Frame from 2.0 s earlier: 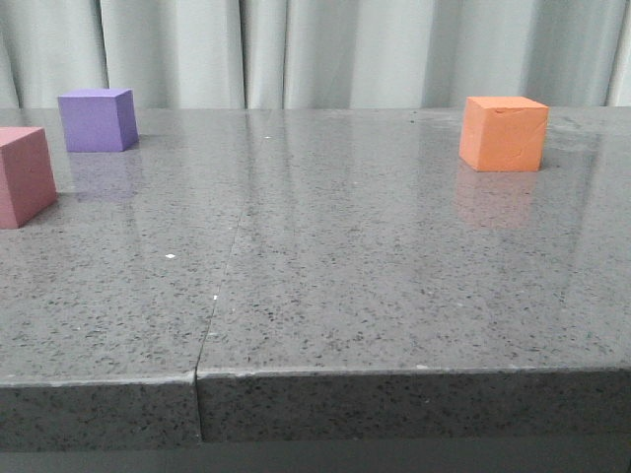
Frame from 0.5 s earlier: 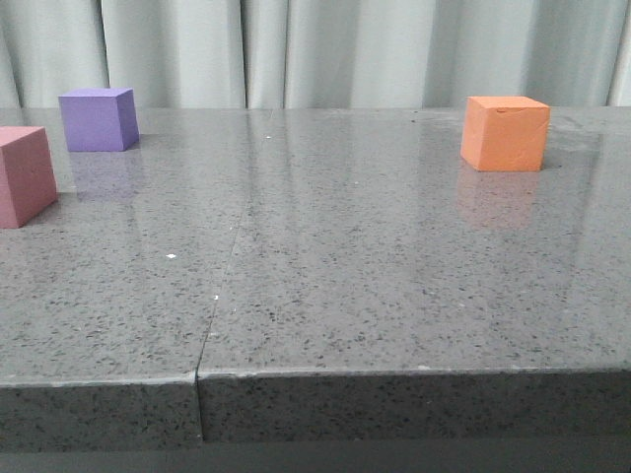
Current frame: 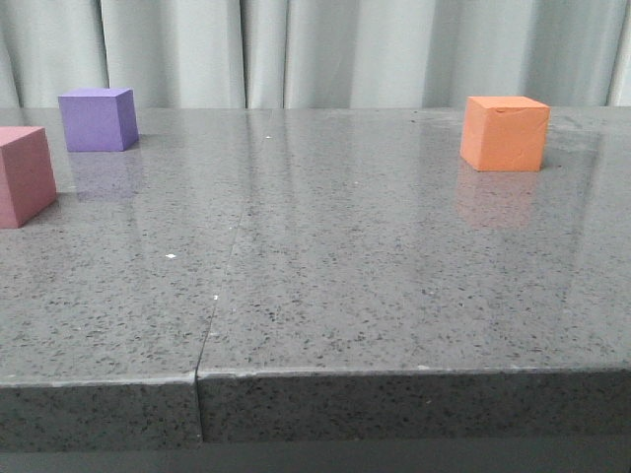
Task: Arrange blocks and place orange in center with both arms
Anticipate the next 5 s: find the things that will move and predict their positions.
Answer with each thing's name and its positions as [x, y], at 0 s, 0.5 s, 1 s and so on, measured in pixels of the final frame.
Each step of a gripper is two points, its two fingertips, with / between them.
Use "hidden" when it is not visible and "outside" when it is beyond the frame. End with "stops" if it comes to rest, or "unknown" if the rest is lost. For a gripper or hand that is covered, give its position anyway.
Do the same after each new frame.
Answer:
orange block: [505, 133] [505, 133] [505, 133] [505, 133] [505, 133] [505, 133] [481, 104] [414, 83] [332, 102] [319, 132] [317, 141]
robot's right gripper: outside outside outside [495, 37]/[566, 44] [467, 119]/[530, 125] [472, 141]/[519, 145] [466, 137]/[513, 142] [369, 85]/[417, 95] [290, 99]/[341, 112] [286, 140]/[336, 151] [268, 114]/[335, 133]

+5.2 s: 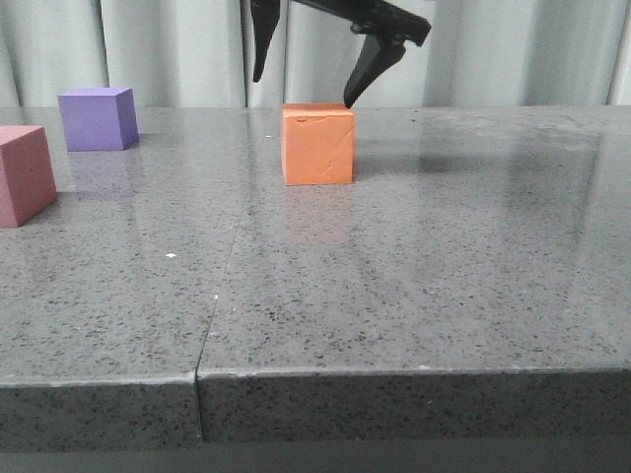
robot's right gripper: [265, 83]/[331, 105] [304, 18]/[341, 30] [369, 3]/[370, 3] [492, 8]/[492, 8] outside outside outside stops

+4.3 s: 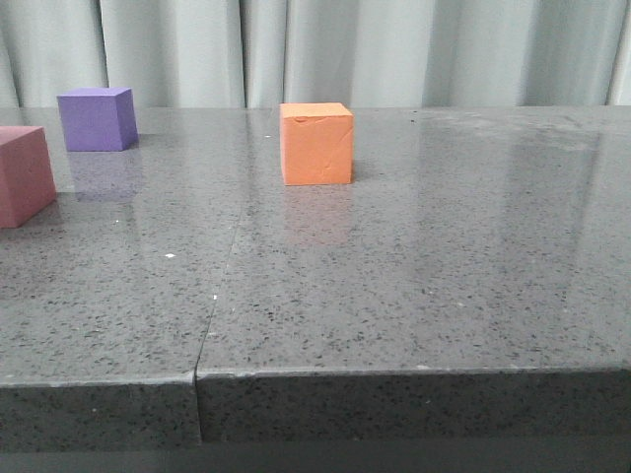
orange block: [317, 144] [317, 144] [317, 144] [317, 144] [317, 144] [317, 144] [318, 138] [279, 91] [143, 55] [50, 105] [57, 136]
robot's left gripper: outside outside outside [297, 62]/[311, 100] [309, 78]/[328, 115] [312, 115]/[330, 152] [315, 122]/[327, 145] [270, 76]/[295, 93] [130, 33]/[173, 35] [33, 97]/[83, 97] [42, 130]/[90, 129]

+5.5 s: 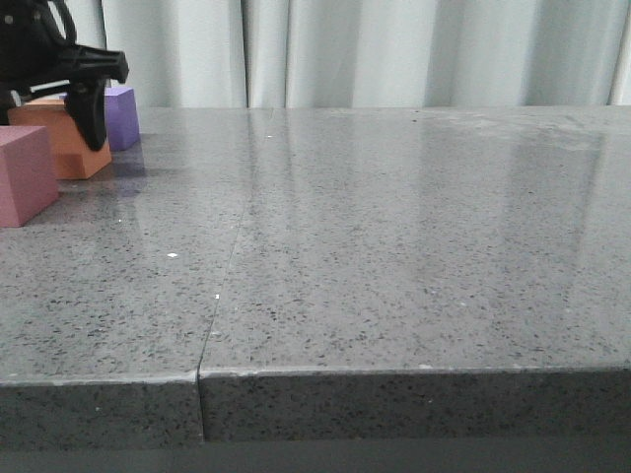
robot's left gripper: [38, 138]/[98, 137] [27, 117]/[101, 114] [14, 12]/[42, 10] outside outside outside outside outside outside outside outside

